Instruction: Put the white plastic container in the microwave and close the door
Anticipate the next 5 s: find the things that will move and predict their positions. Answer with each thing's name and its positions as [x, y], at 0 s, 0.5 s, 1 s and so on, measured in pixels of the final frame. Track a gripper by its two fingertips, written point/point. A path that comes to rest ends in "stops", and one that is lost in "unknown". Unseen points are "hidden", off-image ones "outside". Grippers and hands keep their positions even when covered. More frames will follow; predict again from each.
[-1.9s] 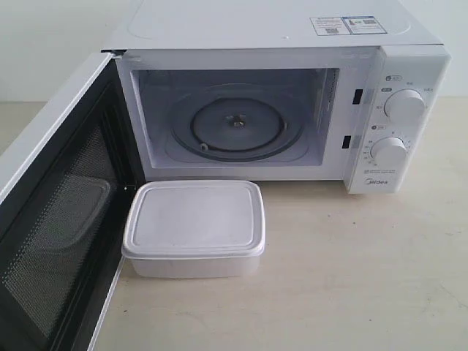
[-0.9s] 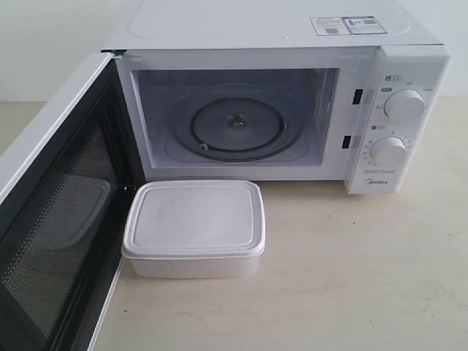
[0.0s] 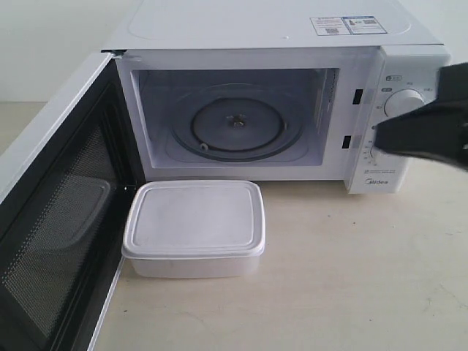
white plastic container: [194, 228] [194, 228] [194, 228] [194, 228] [194, 228] [194, 228] [193, 228] [193, 226] [191, 221] [202, 215] [228, 228]
robot's right gripper: [380, 130]/[381, 131] [283, 194]/[296, 206] [260, 228]/[276, 241] [247, 218]/[264, 229] [249, 219]/[267, 231] [249, 219]/[267, 231] [249, 225]/[267, 237] [249, 226]/[257, 232] [251, 226]/[255, 230] [263, 212]/[265, 213] [298, 232]/[300, 234]

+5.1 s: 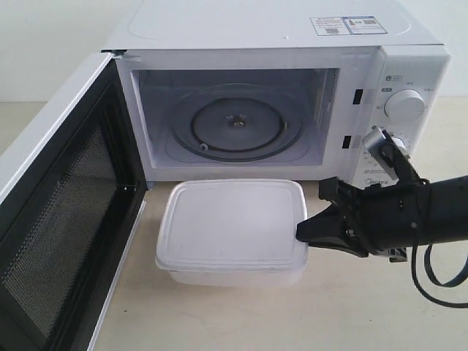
white plastic container: [233, 232] [232, 230] [232, 244] [235, 270] [246, 279] [259, 284] [262, 281] [263, 276] stops
robot's right gripper: [299, 233]/[301, 234] [300, 234]/[302, 236] [300, 239]/[302, 241] [304, 274]/[305, 275] [328, 233]/[329, 232] [322, 246]/[323, 246] [302, 213]/[329, 213] [303, 183]/[325, 196] [325, 308]/[346, 328] [327, 293]/[348, 313] [324, 293]/[346, 314]

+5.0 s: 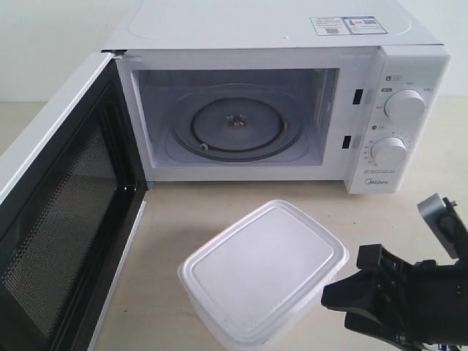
white plastic container: [263, 276] [257, 280] [252, 285] [246, 290] [246, 290] [242, 294] [247, 289] [240, 273] [230, 247] [231, 230] [237, 231]
robot's right gripper: [324, 293]/[346, 314] [288, 278]/[308, 293] [300, 279]/[303, 280] [290, 278]/[320, 286] [283, 288]/[303, 294] [289, 288]/[292, 290] [293, 275]/[296, 276] [291, 253]/[293, 254] [288, 241]/[290, 242] [283, 221]/[285, 222] [301, 208]/[303, 210]

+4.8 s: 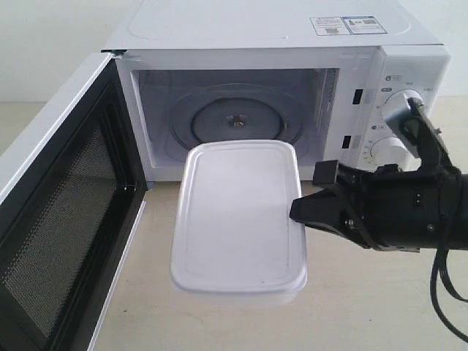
white plastic container: [239, 223] [234, 243] [223, 196] [223, 166] [230, 146] [232, 129] [232, 116] [233, 114] [238, 113] [241, 117] [243, 121]
robot's right gripper: [297, 208]/[299, 209] [290, 229]/[292, 230] [288, 197]/[290, 199] [277, 181]/[278, 183] [269, 163]/[270, 165] [261, 140]/[262, 142] [259, 126]/[260, 128] [253, 124]/[254, 126] [261, 123]/[261, 125] [260, 114]/[266, 130] [262, 117]/[273, 141]

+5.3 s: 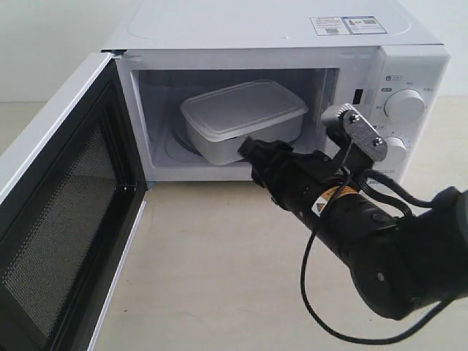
white plastic container: [243, 121] [243, 121] [242, 118] [241, 110] stops
robot's right gripper: [251, 147]/[272, 162] [224, 157]/[224, 157] [219, 143]/[219, 143] [222, 121]/[222, 121] [222, 141]/[222, 141] [231, 167]/[231, 167] [258, 208]/[258, 208] [294, 264]/[294, 264] [361, 224]/[361, 224] [354, 216]/[354, 216] [353, 212]/[353, 212]

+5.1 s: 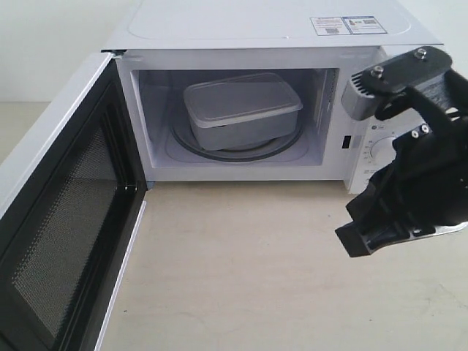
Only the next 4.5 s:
microwave door: [63, 222] [63, 221] [60, 220] [61, 220] [62, 221] [74, 221] [132, 222] [175, 215] [179, 214] [210, 200]
robot's left gripper: outside outside outside outside outside [17, 225]/[20, 225] [63, 212]/[65, 212] [98, 207]/[100, 207] [145, 206]/[147, 206] [163, 168]/[165, 168]
robot's right gripper: [354, 208]/[354, 208] [355, 198]/[355, 198] [355, 198]/[355, 198] [353, 198]/[353, 198] [352, 196]/[352, 196] [351, 194]/[351, 194] [364, 148]/[364, 148] [453, 77]/[453, 77] [455, 85]/[455, 85] [453, 87]/[453, 87]

